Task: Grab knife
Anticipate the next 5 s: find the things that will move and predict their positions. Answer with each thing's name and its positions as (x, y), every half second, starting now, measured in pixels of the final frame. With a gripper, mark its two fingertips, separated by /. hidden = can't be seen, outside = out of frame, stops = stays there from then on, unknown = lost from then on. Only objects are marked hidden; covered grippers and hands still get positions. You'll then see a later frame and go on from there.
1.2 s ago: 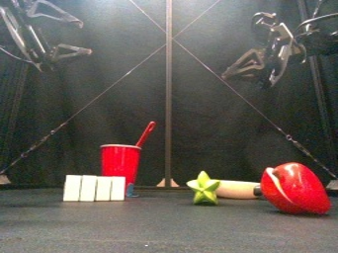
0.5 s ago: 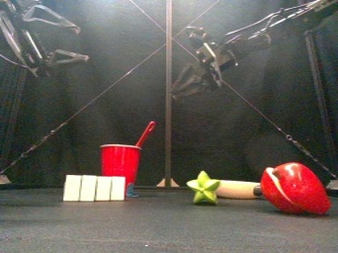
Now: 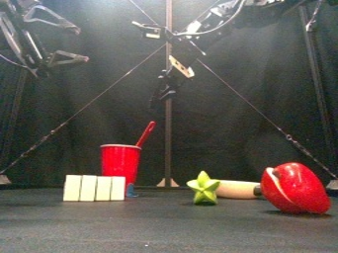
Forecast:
red plastic knife: (132, 155) (132, 155) (132, 155) (132, 155) (132, 155) (132, 155) (132, 154) (131, 152) (130, 148) (135, 137) (143, 125)
left gripper: (80, 32)/(89, 59) (73, 26)/(83, 54) (66, 21)/(77, 49) (66, 20)/(77, 48) (66, 22)/(77, 50) (66, 24)/(77, 51) (66, 25)/(77, 52) (66, 26)/(77, 54) (67, 29)/(77, 55) (67, 29)/(77, 56) (65, 32)/(76, 60)
right gripper: (149, 106)/(155, 109) (149, 116)/(154, 117) (149, 126)/(154, 125) (147, 132)/(152, 130) (145, 132)/(150, 130) (146, 132)/(151, 132) (147, 131)/(151, 132) (147, 129)/(150, 130) (145, 125)/(147, 126) (153, 112)/(156, 114) (166, 101)/(168, 102)

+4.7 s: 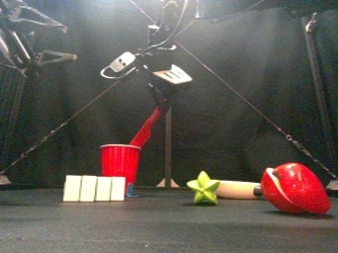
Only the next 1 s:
red plastic knife: (142, 133) (145, 119) (152, 105)
right gripper: (160, 108)/(163, 109) (170, 95)/(173, 97) (184, 86)/(187, 87)

